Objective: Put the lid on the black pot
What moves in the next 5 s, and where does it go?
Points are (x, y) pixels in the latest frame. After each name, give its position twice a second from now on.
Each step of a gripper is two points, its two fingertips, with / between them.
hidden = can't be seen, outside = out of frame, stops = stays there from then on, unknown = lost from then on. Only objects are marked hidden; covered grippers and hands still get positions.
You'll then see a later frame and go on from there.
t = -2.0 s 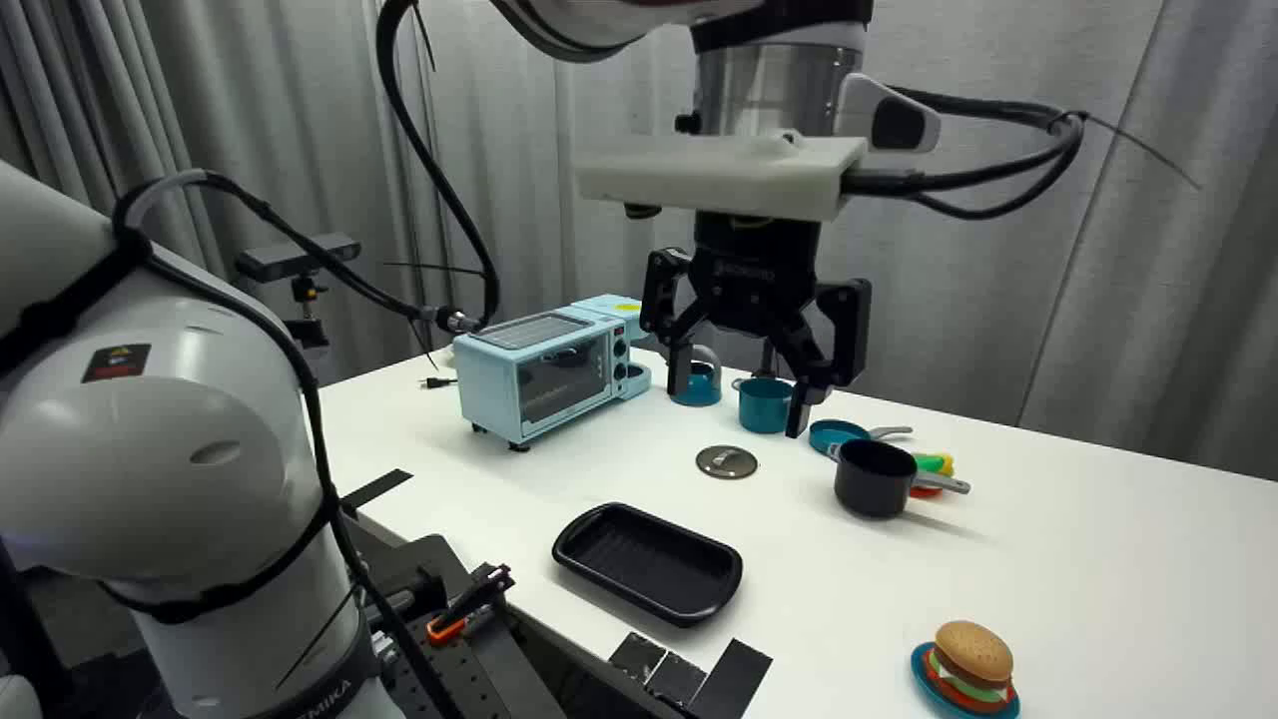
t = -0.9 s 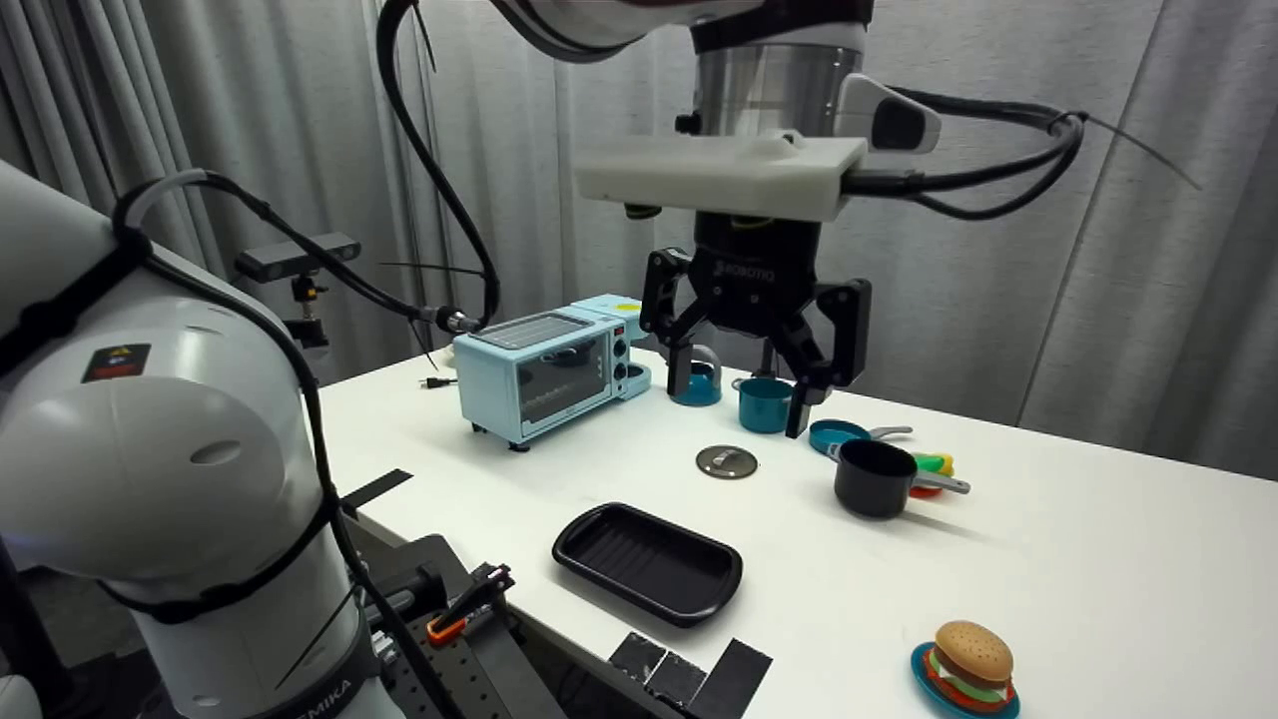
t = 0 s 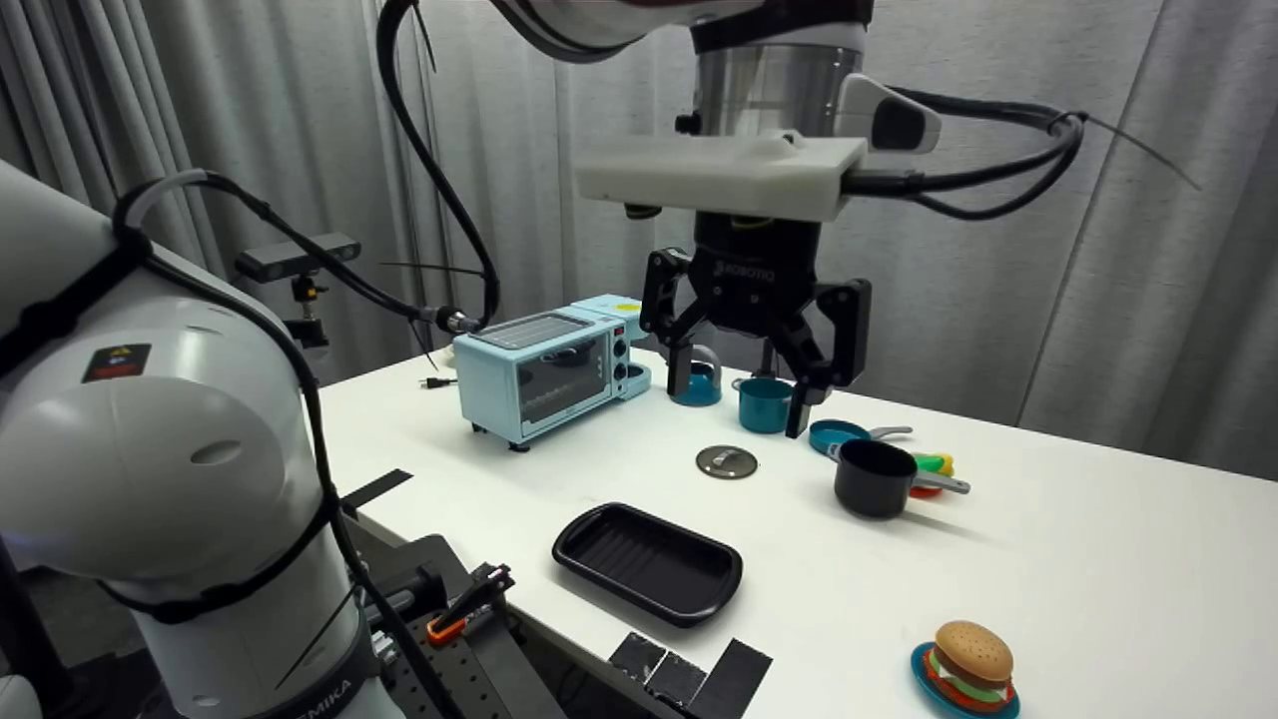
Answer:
gripper: (794, 431)/(685, 395) (787, 442)/(682, 407) (773, 455)/(684, 429) (762, 443)/(687, 424) (762, 429)/(696, 412) (764, 420)/(700, 402) (761, 426)/(697, 408) (744, 444)/(686, 427) (739, 439)/(687, 426) (749, 437)/(701, 424) (751, 436)/(704, 423)

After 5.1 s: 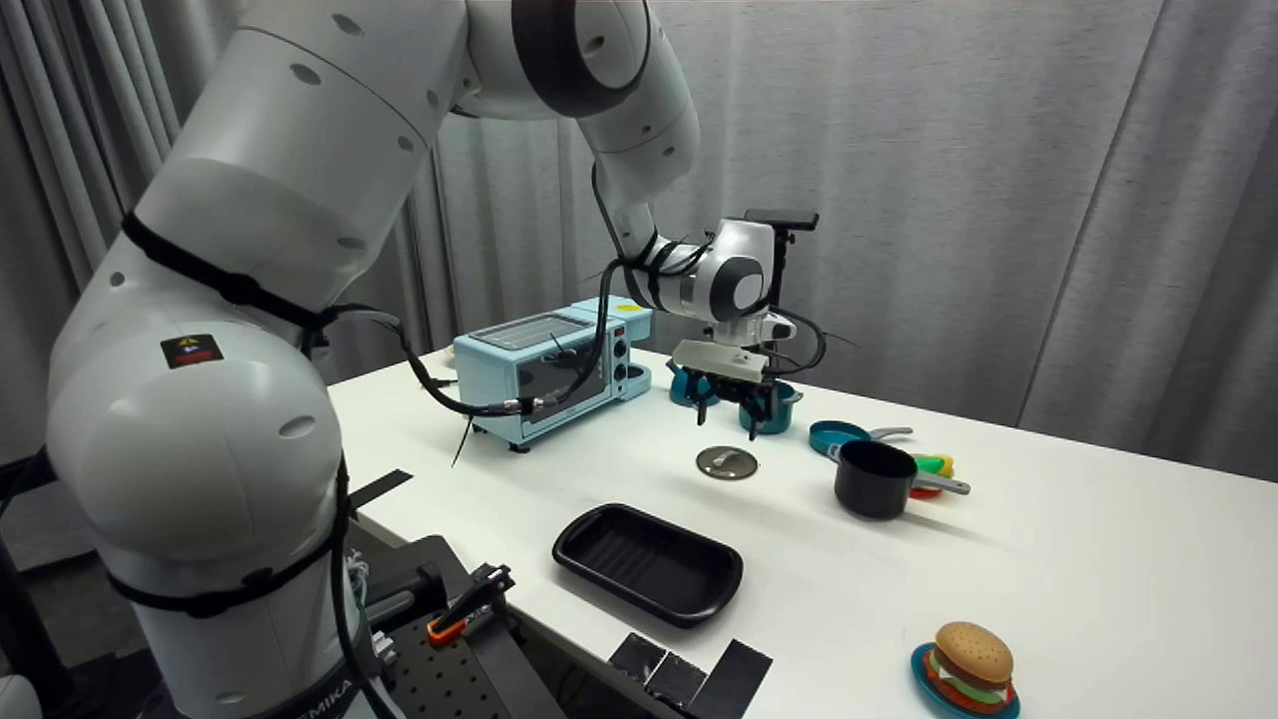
round glass pot lid: (727, 461) (727, 461) (727, 461) (730, 461) (734, 461) (742, 457) (763, 427) (800, 428) (836, 429) (872, 431) (882, 450)
gripper: (751, 437)/(704, 424) (743, 448)/(697, 436) (742, 455)/(698, 443) (744, 465)/(708, 454) (737, 460)/(726, 457) (744, 455)/(738, 453) (764, 426)/(757, 424) (800, 416)/(793, 414) (836, 413)/(829, 411) (872, 428)/(865, 425) (884, 448)/(876, 445)

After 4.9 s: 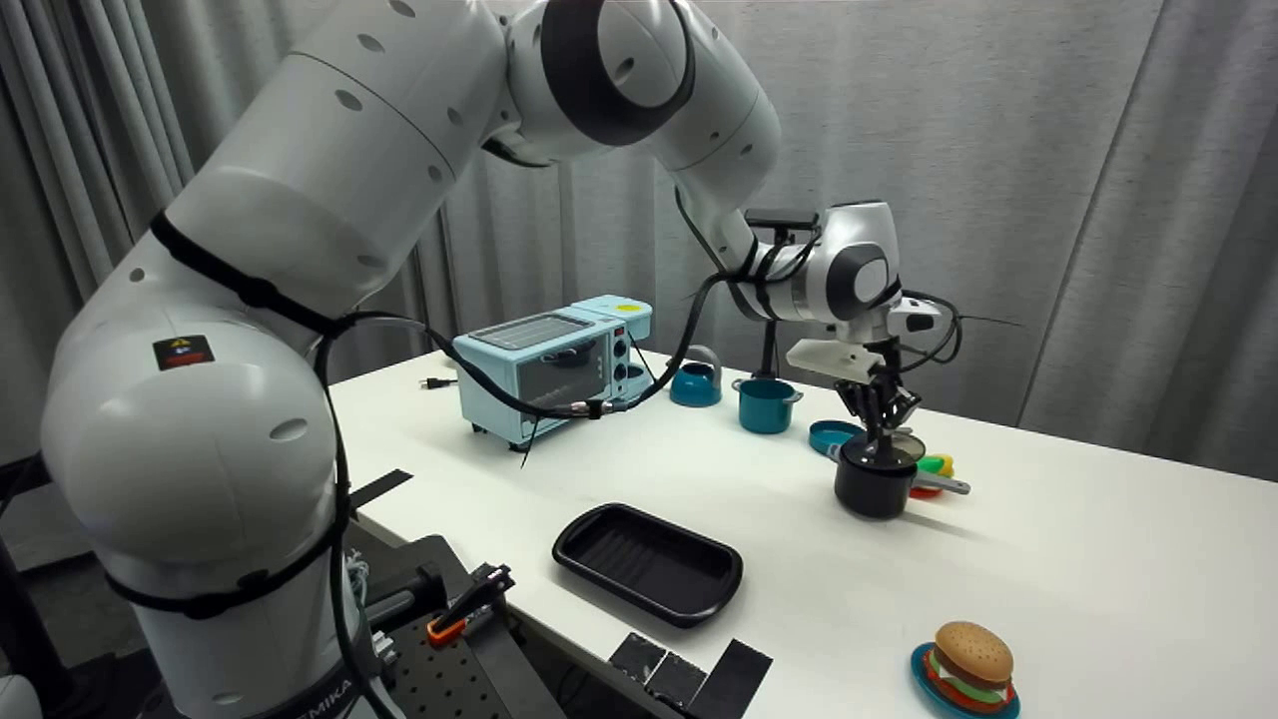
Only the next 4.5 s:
gripper: (884, 445)/(876, 442) (884, 454)/(876, 451) (905, 445)/(897, 442) (879, 454)/(872, 451) (886, 456)/(857, 445) (889, 439)/(844, 423) (868, 395)/(824, 381) (845, 367)/(800, 356) stops

